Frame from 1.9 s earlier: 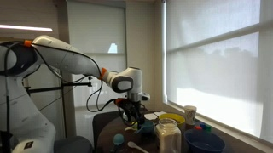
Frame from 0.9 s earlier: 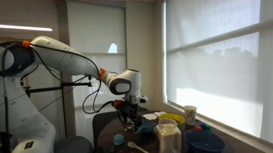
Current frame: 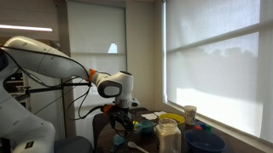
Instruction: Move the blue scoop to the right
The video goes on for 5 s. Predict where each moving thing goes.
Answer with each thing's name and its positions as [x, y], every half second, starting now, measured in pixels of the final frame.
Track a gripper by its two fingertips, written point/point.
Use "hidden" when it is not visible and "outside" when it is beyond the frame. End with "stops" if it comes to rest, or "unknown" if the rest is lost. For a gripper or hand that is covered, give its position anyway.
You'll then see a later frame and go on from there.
gripper: [126, 135]/[114, 129] [124, 142]/[112, 134] [120, 148]/[107, 140] [118, 151]/[105, 143] [115, 151]/[106, 146] [114, 151]/[106, 147] [113, 151]/[108, 148] [111, 149]/[109, 149] [111, 150]/[110, 149] [114, 149]/[112, 149] [116, 146]/[115, 146]

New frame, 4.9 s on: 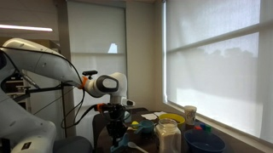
blue scoop: [121, 142] [122, 141] [123, 141] [123, 141] [123, 141] [124, 140] [123, 139] [124, 138] [125, 137] [126, 137] [129, 135]
gripper: [116, 147]/[115, 146] [116, 145]/[115, 145] [116, 145]/[116, 145] [116, 145]/[116, 145] [116, 143]/[116, 143] [117, 139]/[116, 139] [116, 138]/[115, 138] [116, 138]/[116, 138] [118, 136]/[117, 137] [119, 136]/[118, 137] [122, 133]/[121, 134]

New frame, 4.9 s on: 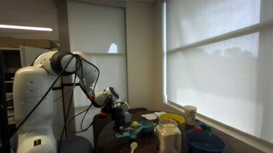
gripper: [121, 134]/[121, 135] [123, 132]/[123, 133] [125, 131]/[121, 137] [127, 125]/[120, 136] [127, 120]/[122, 130] [131, 120]/[126, 126] [133, 119]/[128, 120] [130, 119]/[126, 118] [128, 120]/[123, 117] [127, 121]/[122, 117] [124, 120]/[120, 115]

